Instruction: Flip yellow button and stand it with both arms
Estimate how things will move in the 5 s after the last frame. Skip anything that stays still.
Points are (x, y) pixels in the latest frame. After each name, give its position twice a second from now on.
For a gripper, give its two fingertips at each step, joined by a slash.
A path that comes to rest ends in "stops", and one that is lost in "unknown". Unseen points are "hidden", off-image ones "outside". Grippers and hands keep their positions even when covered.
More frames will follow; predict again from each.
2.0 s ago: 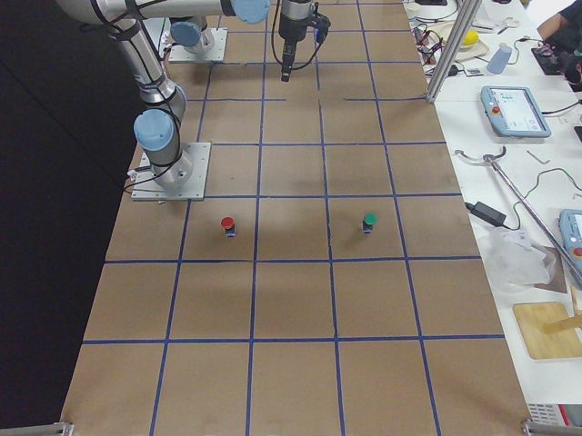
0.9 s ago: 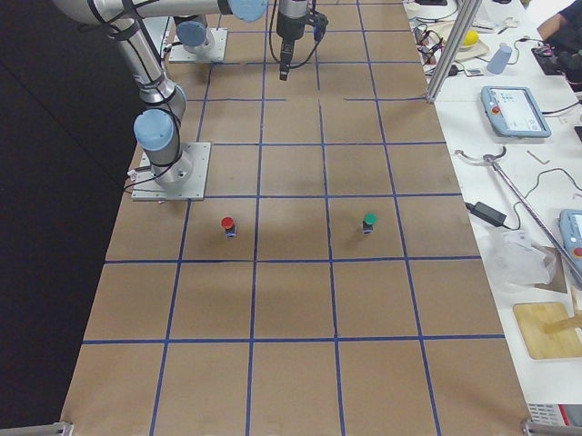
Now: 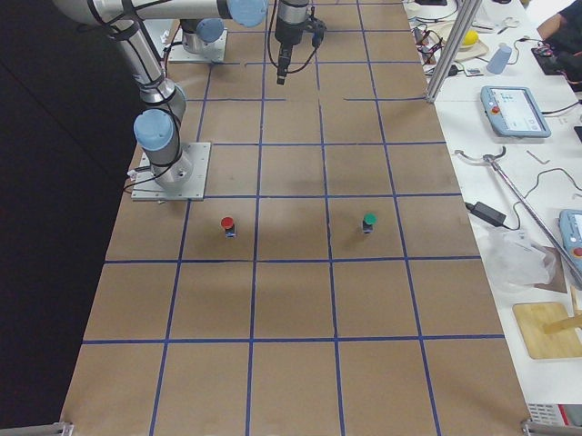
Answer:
robot's left gripper: outside outside (306, 2)/(295, 8) (304, 5)/(294, 10) (303, 4)/(299, 6) (309, 3)/(305, 4) (308, 10)/(304, 8) (303, 11)/(301, 6) (298, 1)/outside outside outside
robot's right gripper: (285, 67)/(281, 84) (284, 67)/(281, 84) (285, 67)/(281, 84) (285, 68)/(281, 85) (284, 69)/(280, 86) (284, 70)/(280, 87) (285, 70)/(281, 87) (291, 63)/(281, 81) (303, 55)/(285, 73) (312, 32)/(289, 46) (311, 12)/(285, 25)

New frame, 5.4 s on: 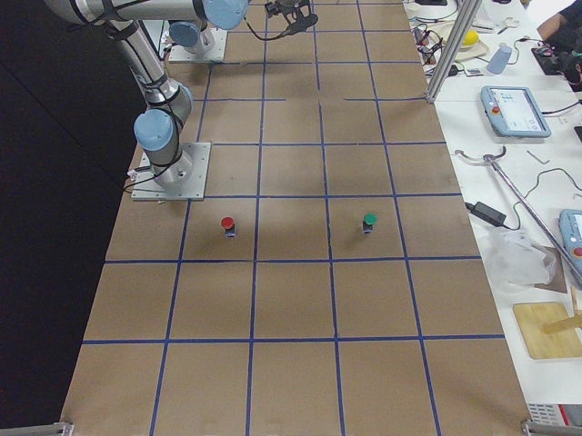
robot's right gripper: outside/(279, 11) outside/(277, 1) outside outside outside outside/(274, 0) outside/(277, 1) outside/(281, 0) outside/(281, 0) outside/(281, 0) (296, 5)/(284, 8)

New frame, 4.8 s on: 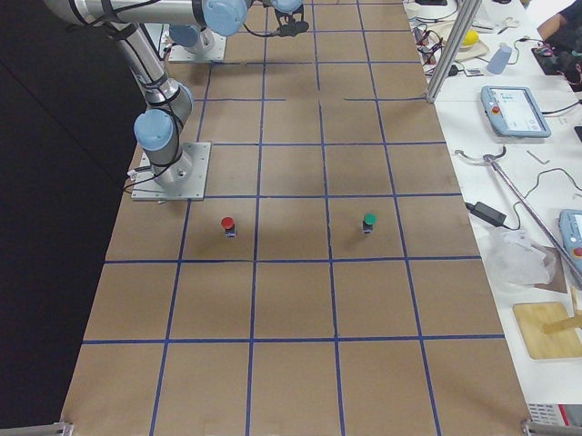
yellow push button: hidden hidden hidden (285, 112) (292, 162) (295, 188) (297, 201) (300, 212) (301, 220) (296, 220) (295, 222)
robot's left gripper: outside (292, 3)/outside (299, 13)/outside (312, 11)/(310, 10) outside outside outside outside outside outside outside
robot's right gripper: outside/(282, 1) (300, 21)/(288, 25) (295, 59)/(287, 67) (298, 109)/(295, 119) (302, 157)/(303, 167) (299, 189)/(302, 197) (301, 193)/(304, 201) (309, 208)/(313, 215) (307, 212)/(310, 220) (301, 211)/(303, 219) (298, 216)/(300, 224)

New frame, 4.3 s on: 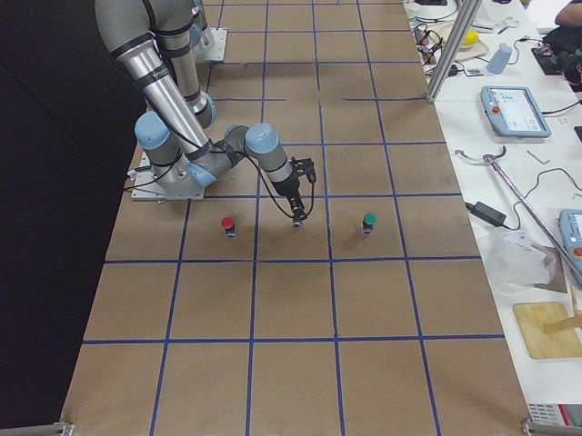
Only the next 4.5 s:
robot's right gripper: (302, 211)/(304, 219) (299, 214)/(301, 223) (297, 216)/(299, 226) (292, 209)/(295, 227) (289, 185)/(288, 207) (296, 135)/(293, 156) (291, 84)/(291, 102) (281, 61)/(280, 80) stops

